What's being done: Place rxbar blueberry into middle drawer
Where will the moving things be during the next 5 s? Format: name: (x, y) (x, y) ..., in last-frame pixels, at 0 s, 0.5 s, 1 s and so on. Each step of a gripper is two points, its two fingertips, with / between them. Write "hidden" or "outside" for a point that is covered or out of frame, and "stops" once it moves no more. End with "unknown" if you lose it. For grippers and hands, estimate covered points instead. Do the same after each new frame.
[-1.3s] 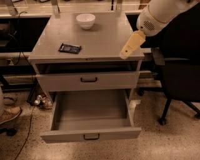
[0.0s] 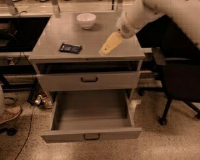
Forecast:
dark blue RXBAR snack bar: (70, 48) (70, 48) (70, 48) (70, 48) (70, 48) (70, 48) (69, 48) (70, 48) (70, 49) (72, 48) (78, 43)
robot gripper with yellow fingers: (102, 53)/(118, 28) (89, 56)/(103, 32) (80, 54)/(92, 32) (73, 53)/(85, 32) (67, 54)/(78, 34) (63, 55)/(74, 37) (64, 54)/(71, 42) (66, 53)/(70, 44) (67, 52)/(71, 45) (69, 52)/(73, 44) (74, 48)/(78, 40)

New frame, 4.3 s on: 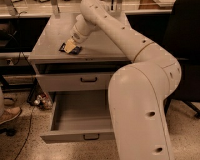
dark blue RXBAR snack bar: (70, 49) (76, 45) (79, 43) (83, 46) (90, 57) (95, 68) (98, 79) (100, 94) (99, 106) stops
robot gripper with yellow fingers: (67, 52)/(71, 45) (72, 49)/(76, 42) (76, 47)/(80, 39) (80, 50)/(84, 42) (86, 62)/(90, 53) (90, 73)/(95, 65) (93, 83)/(98, 75) (96, 98)/(100, 91) (95, 109)/(98, 102) stops

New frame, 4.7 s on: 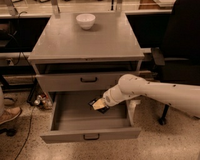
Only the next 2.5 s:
dark blue RXBAR snack bar: (99, 106) (100, 105) (100, 106) (100, 107) (99, 112) (99, 112)
robot gripper with yellow fingers: (94, 109)/(98, 102) (96, 108)/(100, 102) (96, 109)/(100, 103) (96, 110)/(99, 104) (93, 112)/(101, 102) (95, 113)/(106, 102)

